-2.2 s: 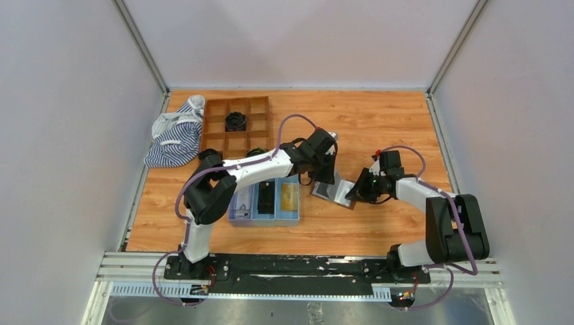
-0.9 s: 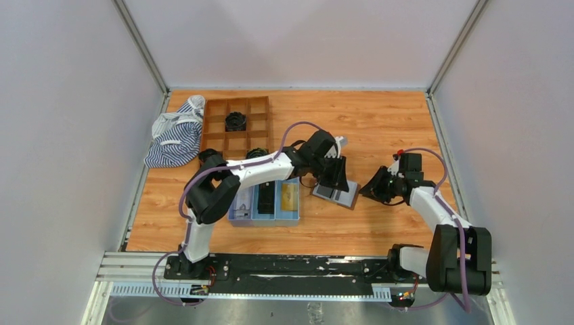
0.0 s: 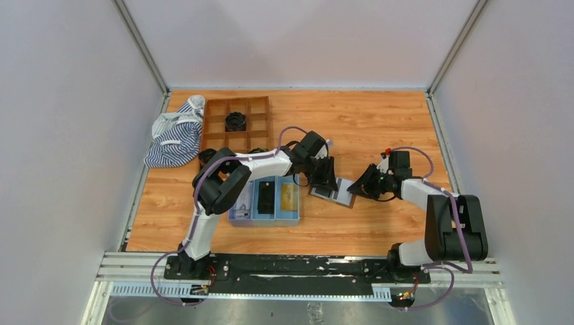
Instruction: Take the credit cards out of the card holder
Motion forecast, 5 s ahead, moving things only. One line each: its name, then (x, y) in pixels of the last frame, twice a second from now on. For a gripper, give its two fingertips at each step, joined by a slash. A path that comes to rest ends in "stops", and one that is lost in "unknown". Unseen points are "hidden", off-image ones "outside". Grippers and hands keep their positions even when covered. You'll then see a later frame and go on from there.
robot's left gripper: (331, 190)/(338, 189) (332, 187)/(336, 186) (332, 186)/(332, 186) (330, 185)/(330, 185) (326, 184)/(326, 184) (322, 184)/(322, 184) (319, 182)/(319, 182) (334, 186)/(334, 186) (338, 187)/(338, 187) (334, 186)/(334, 186) (325, 180)/(325, 180)

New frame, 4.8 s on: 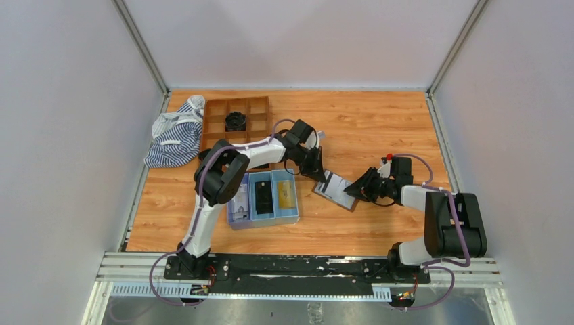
silver card with black stripe: (324, 181) (321, 179) (307, 173) (294, 167) (256, 177) (240, 191) (239, 200) stops
robot's left gripper: (326, 181)/(326, 181) (322, 179)/(322, 179) (318, 166)/(318, 166) (300, 160)/(300, 160) (252, 173)/(252, 173) (232, 183)/(232, 183) (238, 187)/(238, 187) (234, 195)/(236, 195) (243, 178)/(256, 178) (308, 171)/(320, 173) (329, 181)/(339, 182)

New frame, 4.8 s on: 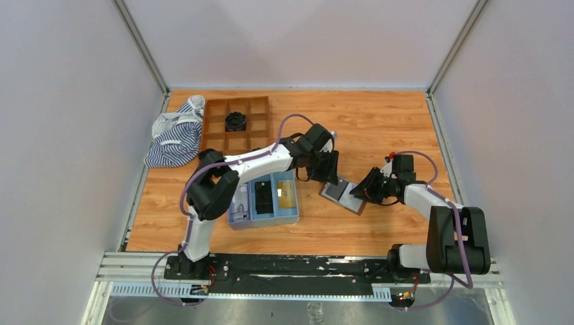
black card: (336, 189) (337, 189) (337, 189) (337, 189) (339, 192) (344, 195) (348, 197) (351, 195) (350, 192) stops
robot's left gripper: (327, 182)/(338, 183) (329, 185)/(338, 186) (331, 186)/(331, 186) (330, 185)/(330, 185) (329, 185)/(329, 185) (329, 185)/(329, 185) (327, 184)/(327, 184) (321, 180)/(321, 180) (331, 188)/(332, 188) (336, 191)/(336, 191) (339, 188)/(340, 188)

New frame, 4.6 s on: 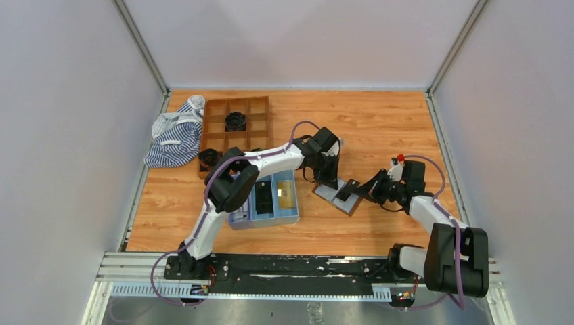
black card: (348, 190) (347, 190) (346, 190) (345, 190) (347, 184) (313, 180) (279, 190) (265, 194) stops
robot's left gripper: (338, 188)/(338, 188) (339, 188)/(340, 188) (339, 190)/(340, 190) (339, 189)/(340, 189) (337, 176)/(339, 176) (279, 142)/(284, 142) (250, 153)/(258, 153) (250, 153)/(257, 152) (256, 154)/(263, 153) (267, 157)/(274, 156) (283, 169)/(290, 170)
robot's right gripper: (353, 191)/(353, 191) (351, 190)/(351, 191) (347, 189)/(349, 191) (347, 190)/(347, 190) (352, 182)/(352, 182) (314, 180)/(314, 180) (275, 191)/(275, 191) (258, 189)/(262, 189) (267, 183)/(274, 183) (322, 178)/(331, 180) (360, 172)/(382, 178)

